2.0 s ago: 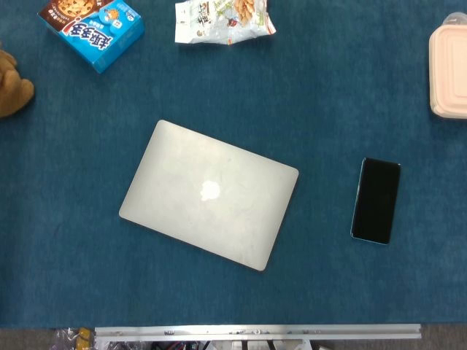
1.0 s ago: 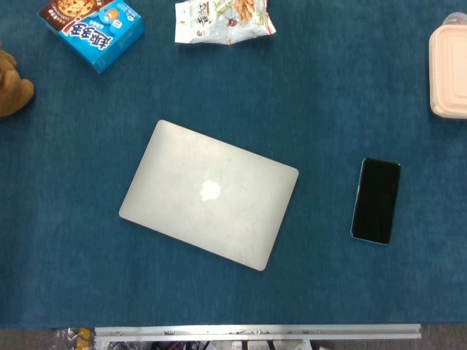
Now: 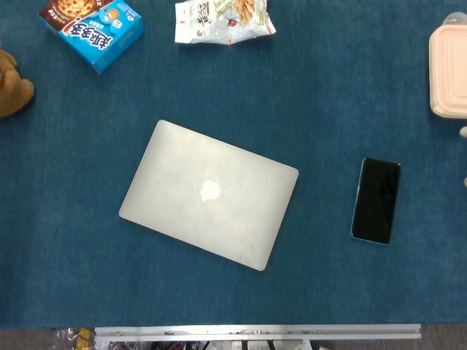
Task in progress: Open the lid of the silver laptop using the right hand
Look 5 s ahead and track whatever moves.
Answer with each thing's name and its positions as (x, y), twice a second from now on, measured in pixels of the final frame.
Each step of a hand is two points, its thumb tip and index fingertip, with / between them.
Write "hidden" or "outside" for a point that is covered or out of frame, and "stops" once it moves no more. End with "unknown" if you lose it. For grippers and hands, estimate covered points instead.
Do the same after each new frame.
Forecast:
silver laptop: (209, 195) (209, 195) (209, 195) (209, 195) (209, 195) (209, 195) (209, 195) (210, 193) (213, 184) (220, 175) (223, 170)
right robot hand: (465, 181)/(461, 132) (420, 195)/(407, 146) (353, 220)/(323, 167) (295, 240)/(251, 179) (260, 257)/(207, 203) (244, 266)/(188, 222) (240, 267)/(185, 225) (241, 265)/(187, 223) (252, 252)/(200, 206) (268, 233)/(219, 182) (273, 229)/(226, 175)

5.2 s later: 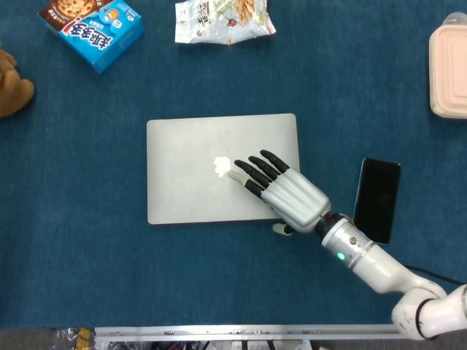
silver laptop: (224, 168) (224, 168) (224, 168) (224, 168) (223, 167) (220, 157) (217, 149) (217, 141) (217, 135) stops
left robot hand: outside outside outside outside outside outside (0, 210)/(2, 168) (37, 226)/(48, 180) (82, 244)/(101, 192) (109, 242)/(129, 190) (131, 236)/(153, 189)
right robot hand: (274, 227)/(228, 173) (278, 225)/(236, 168) (250, 226)/(209, 174) (235, 224)/(192, 174) (227, 222)/(183, 172) (218, 210)/(181, 172) (214, 199)/(176, 161) (211, 184)/(174, 146) (209, 171)/(172, 133) (211, 164)/(174, 126) (213, 157)/(176, 120)

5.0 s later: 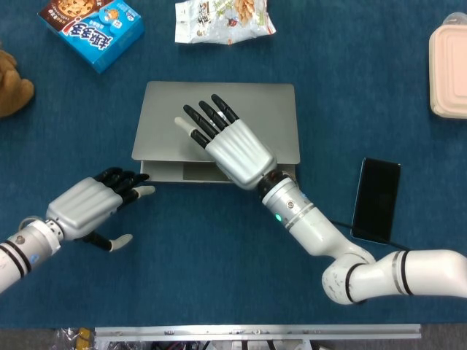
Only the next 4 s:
silver laptop: (218, 133) (219, 132) (221, 130) (222, 128) (221, 120) (220, 105) (218, 95) (217, 91) (217, 91)
left robot hand: (131, 236)/(153, 189) (146, 235)/(168, 189) (154, 238)/(176, 194) (157, 238)/(178, 194) (157, 238)/(178, 195) (156, 239)/(177, 196) (154, 239)/(175, 196) (145, 231)/(165, 186) (115, 203)/(131, 150)
right robot hand: (213, 157)/(176, 120) (215, 153)/(179, 113) (222, 140)/(186, 98) (232, 116)/(198, 67) (241, 79)/(211, 25) (254, 44)/(229, 3) (269, 24)/(249, 0) (284, 19)/(265, 0) (298, 39)/(276, 0)

